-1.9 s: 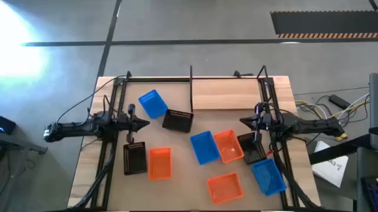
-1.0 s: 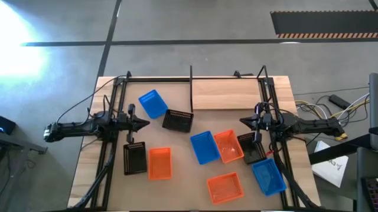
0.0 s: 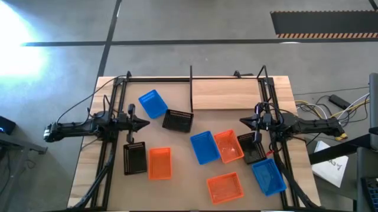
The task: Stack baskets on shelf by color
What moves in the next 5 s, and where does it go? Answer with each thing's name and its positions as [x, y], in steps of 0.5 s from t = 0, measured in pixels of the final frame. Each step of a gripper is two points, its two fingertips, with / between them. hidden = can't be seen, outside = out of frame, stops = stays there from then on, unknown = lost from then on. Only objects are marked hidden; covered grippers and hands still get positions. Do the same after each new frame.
orange plastic basket: [229, 146] [229, 146] [229, 146] [229, 146] [229, 146] [229, 146] [229, 146] [228, 143] [228, 139] [234, 117] [248, 94]
robot's right gripper: [239, 121]/[239, 121] [239, 121]/[239, 121] [239, 121]/[239, 121] [239, 121]/[239, 121] [240, 118]/[240, 118] [236, 123]/[236, 123] [232, 143]/[231, 138] [233, 163]/[231, 156] [232, 158]/[232, 158] [233, 125]/[233, 125] [250, 105]/[250, 105]

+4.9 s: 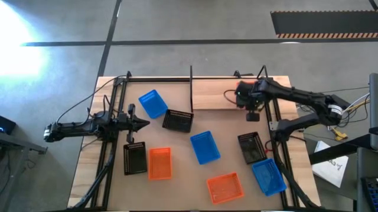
blue plastic basket: [205, 147] [205, 147] [205, 147] [205, 147] [205, 147] [205, 147] [205, 147] [213, 130] [219, 116] [225, 103] [230, 90]
robot's right gripper: [248, 106]/[248, 106] [251, 101]/[251, 101] [255, 97]/[255, 92] [241, 107]/[242, 103] [233, 133]/[234, 129] [217, 156]/[216, 148] [210, 164]/[209, 158] [212, 152]/[212, 152] [226, 111]/[226, 111] [229, 99]/[229, 99] [229, 100]/[229, 99]

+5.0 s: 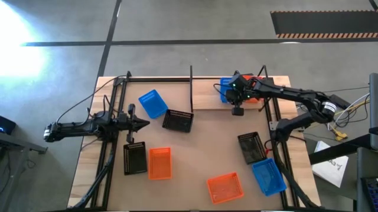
robot's right gripper: [229, 100]/[229, 99] [230, 99]/[230, 95] [237, 95]/[238, 92] [251, 90]/[251, 90] [249, 94]/[249, 94] [249, 96]/[249, 96] [247, 97]/[247, 97] [247, 97]/[247, 97] [234, 95]/[234, 95] [234, 97]/[234, 97] [245, 87]/[245, 87]

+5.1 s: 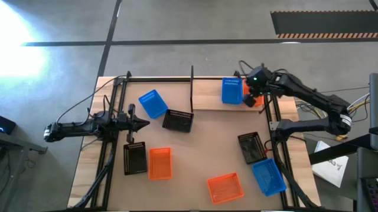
black plastic basket: [178, 121] [178, 121] [178, 121] [178, 121] [178, 121] [178, 121] [178, 121] [178, 121] [178, 121] [180, 118] [187, 126]
robot's right gripper: [250, 88]/[250, 88] [262, 109]/[262, 109] [269, 104]/[269, 104] [270, 100]/[270, 100] [260, 108]/[260, 108] [223, 132]/[223, 131] [205, 136]/[204, 134] [199, 138]/[196, 133] [195, 132]/[191, 126] [191, 126]/[189, 124] [193, 132]/[193, 132]

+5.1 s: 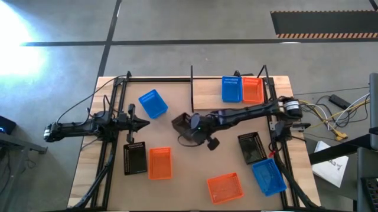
black plastic basket: [188, 128] [210, 112] [211, 92] [210, 90] stops
orange plastic basket: [225, 188] [225, 188] [225, 188] [225, 188] [225, 188] [225, 188] [225, 188] [225, 188] [224, 189] [220, 192] [217, 192]
robot's right gripper: [196, 135]/[196, 135] [215, 122]/[215, 122] [210, 102]/[210, 102] [207, 100]/[207, 98] [211, 104]/[212, 99] [220, 134]/[220, 130] [230, 158]/[230, 156] [224, 177]/[224, 171] [213, 198]/[215, 191] [205, 197]/[208, 189] [200, 194]/[206, 185]

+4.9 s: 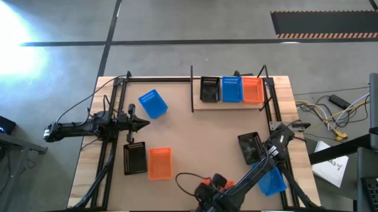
orange plastic basket: [217, 192] [220, 192] [222, 187] [224, 182] [225, 172] [227, 145] [238, 110] [254, 88] [254, 85] [253, 90] [254, 90]
robot's right gripper: [201, 195]/[206, 187] [200, 188]/[206, 181] [206, 189]/[208, 186] [217, 194]/[217, 194] [223, 191]/[223, 191] [226, 161]/[226, 161] [240, 117]/[240, 117] [250, 99]/[250, 99] [250, 96]/[250, 96] [249, 98]/[249, 98] [251, 98]/[251, 95]

